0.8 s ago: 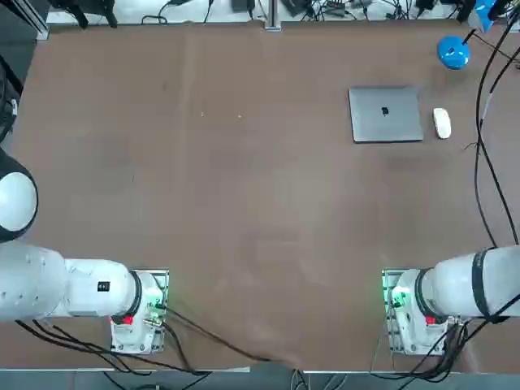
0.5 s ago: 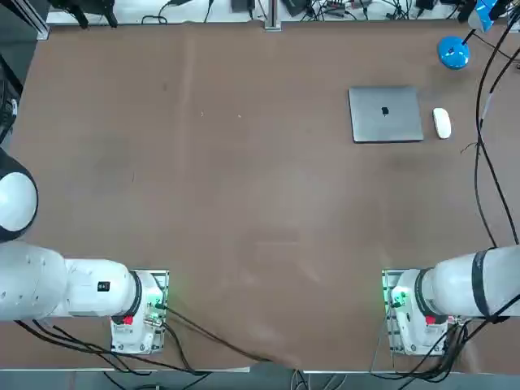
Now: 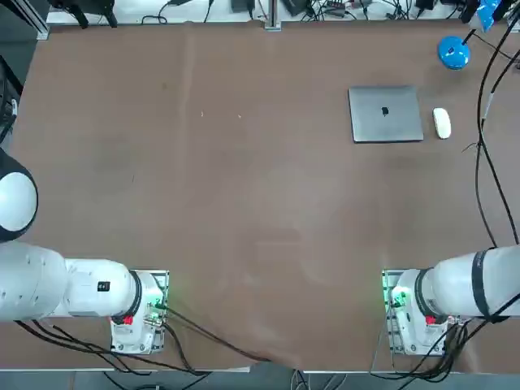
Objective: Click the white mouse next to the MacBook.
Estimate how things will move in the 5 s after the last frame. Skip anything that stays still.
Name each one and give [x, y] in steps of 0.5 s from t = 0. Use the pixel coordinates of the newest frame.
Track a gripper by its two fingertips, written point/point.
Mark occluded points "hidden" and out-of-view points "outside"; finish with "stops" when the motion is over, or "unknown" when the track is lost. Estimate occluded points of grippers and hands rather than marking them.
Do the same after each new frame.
right gripper: [464, 22]/[496, 20] [466, 36]/[496, 35] [462, 60]/[484, 62] [458, 83]/[470, 86] [458, 102]/[465, 104] [451, 114]/[457, 115] [445, 122]/[450, 124] [443, 126]/[448, 127] [440, 130]/[445, 131] stops

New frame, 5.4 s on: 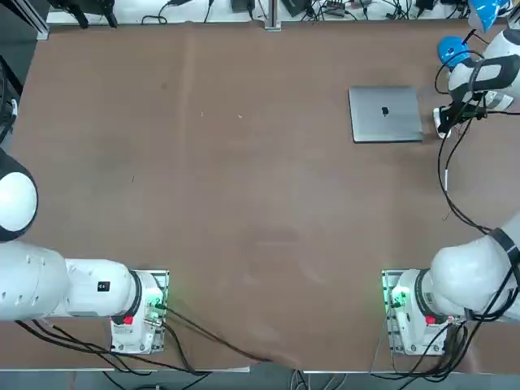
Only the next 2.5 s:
right gripper: [440, 132]/[444, 132] [447, 111]/[453, 112] [456, 87]/[465, 89] [464, 58]/[485, 58] [466, 36]/[496, 35] [468, 30]/[499, 29]

